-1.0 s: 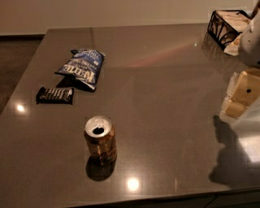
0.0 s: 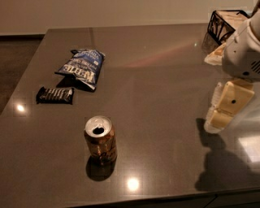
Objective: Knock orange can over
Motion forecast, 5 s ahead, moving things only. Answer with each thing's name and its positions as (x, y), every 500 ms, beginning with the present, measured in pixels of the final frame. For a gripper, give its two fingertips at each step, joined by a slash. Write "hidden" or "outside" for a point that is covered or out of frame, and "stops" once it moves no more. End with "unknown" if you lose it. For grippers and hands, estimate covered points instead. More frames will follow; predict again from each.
orange can: (101, 140) (101, 140) (101, 140) (101, 140) (101, 140) (101, 140) (102, 139) (115, 127) (130, 112) (141, 108) (146, 108)
robot gripper: (210, 130)/(206, 60) (178, 148)/(174, 73) (145, 166)/(142, 85) (122, 174)/(121, 93) (102, 180)/(103, 100) (90, 165)/(93, 114) (89, 152)/(90, 121) (103, 139)/(102, 109) (120, 124)/(117, 92) (131, 121)/(128, 90) (137, 122)/(134, 93)

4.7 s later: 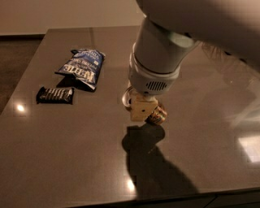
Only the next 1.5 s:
orange can: (145, 106) (147, 110) (149, 113) (150, 116)
robot gripper: (135, 119)/(132, 89) (138, 123)/(135, 95) (142, 127)/(138, 100) (144, 130)/(141, 104)

